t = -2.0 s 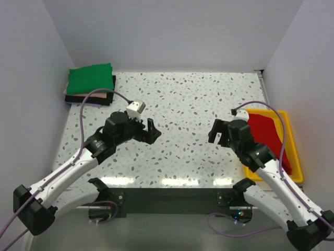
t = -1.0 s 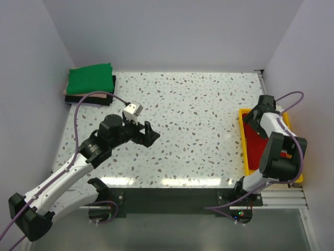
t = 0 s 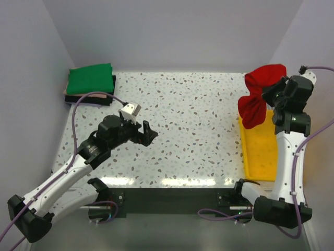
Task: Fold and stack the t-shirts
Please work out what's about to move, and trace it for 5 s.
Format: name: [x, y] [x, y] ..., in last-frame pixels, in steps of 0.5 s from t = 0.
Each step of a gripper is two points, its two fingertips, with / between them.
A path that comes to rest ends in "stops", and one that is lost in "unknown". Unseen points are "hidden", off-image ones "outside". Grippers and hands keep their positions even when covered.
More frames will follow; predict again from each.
red t-shirt: [259, 94] [188, 107] [171, 126] [165, 133] [166, 133] [167, 132] [167, 129] [168, 125] [164, 78] [170, 91] [170, 108]
robot's left gripper: [142, 126]/[157, 133] [130, 123]/[147, 126] [133, 143]/[147, 142] [149, 146]/[160, 145] [157, 146]/[165, 145] [157, 142]/[157, 142] [125, 117]/[125, 117] [104, 105]/[104, 105] [98, 41]/[98, 41] [89, 65]/[92, 63] [104, 131]/[114, 122]
robot's right gripper: [265, 89]/[265, 89] [190, 97]/[197, 98] [185, 138]/[196, 140] [186, 142]/[196, 144] [186, 144]/[196, 147] [189, 138]/[189, 138] [211, 110]/[211, 110] [224, 97]/[224, 97] [227, 48]/[227, 48] [223, 73]/[225, 74] [208, 124]/[220, 129]

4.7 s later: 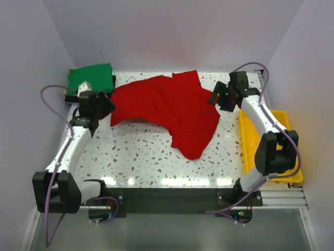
red t-shirt: [171, 108] [169, 108] [169, 108] [169, 108] [169, 108] [168, 109] [168, 112] [168, 119] [168, 121] [168, 119] [169, 115]
robot's left gripper: [103, 111]/[114, 103] [105, 134]/[113, 127] [106, 133]/[112, 127] [107, 132]/[111, 128] [109, 129]/[109, 129] [107, 128]/[107, 128] [100, 127]/[100, 127] [97, 138]/[97, 138] [97, 138]/[97, 138] [104, 128]/[104, 128] [106, 119]/[106, 119]
robot's right gripper: [209, 102]/[220, 107] [206, 133]/[218, 138] [206, 138]/[216, 142] [206, 138]/[217, 142] [207, 137]/[216, 140] [210, 137]/[210, 137] [216, 137]/[216, 137] [219, 147]/[219, 147] [220, 152]/[220, 152] [215, 137]/[215, 137] [214, 126]/[214, 126]

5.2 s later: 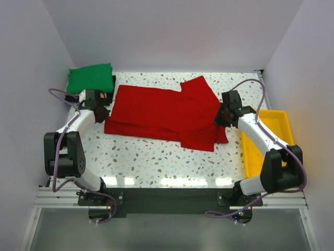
robot's left gripper: [106, 116]/[106, 116] [106, 113]/[106, 113] [109, 115]/[109, 115] [110, 113]/[110, 113] [108, 111]/[114, 106] [103, 120]/[110, 112] [105, 125]/[113, 117] [106, 124]/[114, 117] [111, 123]/[117, 116] [112, 118]/[118, 112] [111, 122]/[117, 116]
robot's right gripper: [216, 123]/[216, 123] [218, 121]/[218, 121] [218, 122]/[218, 122] [221, 124]/[221, 124] [220, 125]/[221, 125] [220, 123]/[226, 126] [213, 147]/[219, 150] [212, 147]/[212, 147] [202, 112]/[202, 112] [206, 105]/[206, 105] [208, 97]/[208, 97]

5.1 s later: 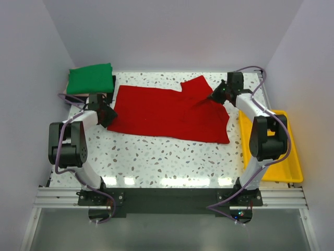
red t-shirt: [171, 111] [171, 111] [171, 111] [170, 111] [169, 112] [169, 112] [168, 113] [168, 119] [167, 129] stops
robot's left gripper: [111, 122]/[117, 116] [109, 122]/[116, 115] [105, 130]/[111, 124] [111, 130]/[113, 128] [110, 128]/[110, 128] [108, 129]/[108, 129] [106, 129]/[106, 129] [103, 137]/[103, 137] [93, 145]/[102, 135] [101, 112]/[110, 105] [112, 95]/[118, 92]
robot's right gripper: [208, 97]/[208, 97] [209, 101]/[213, 105] [217, 104]/[225, 109] [218, 126]/[226, 131] [220, 139]/[228, 144] [220, 140]/[224, 143] [226, 137]/[226, 137] [229, 142]/[229, 142] [225, 143]/[234, 149] [211, 109]/[219, 113] [206, 89]/[213, 92]

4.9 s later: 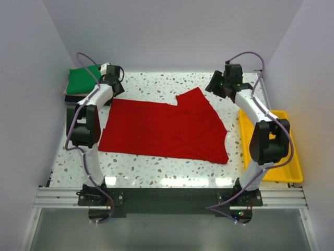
robot's left gripper: [112, 94]/[118, 91] [114, 101]/[119, 99] [115, 100]/[117, 99] [115, 100]/[118, 98] [114, 100]/[120, 97] [114, 98]/[120, 96] [115, 97]/[120, 95] [116, 98]/[118, 97] stops
robot's right gripper: [207, 89]/[214, 92] [204, 92]/[211, 95] [202, 95]/[209, 97] [199, 95]/[207, 96] [199, 99]/[207, 100] [202, 100]/[210, 101] [202, 100]/[210, 101] [205, 101]/[209, 101] [209, 100]/[209, 100] [210, 95]/[210, 95] [212, 94]/[212, 94]

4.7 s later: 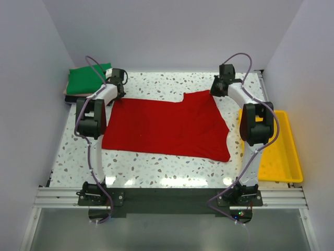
red t-shirt: [168, 127] [168, 126] [168, 127] [168, 130] [168, 134] stops
robot's left gripper: [117, 97]/[118, 97] [118, 97]/[118, 97] [116, 91]/[116, 91] [113, 100]/[113, 100] [111, 109]/[111, 109] [109, 114]/[109, 114] [103, 121]/[108, 117] [112, 111]/[117, 108] [116, 113]/[120, 111] [116, 115]/[120, 112] [116, 120]/[120, 117]
robot's right gripper: [212, 94]/[212, 94] [213, 96]/[213, 96] [217, 98]/[217, 98] [220, 108]/[220, 108] [218, 124]/[218, 124] [216, 132]/[216, 132] [213, 134]/[220, 137] [203, 117]/[210, 119] [189, 115]/[197, 116] [193, 117]/[194, 117] [195, 119]/[195, 119]

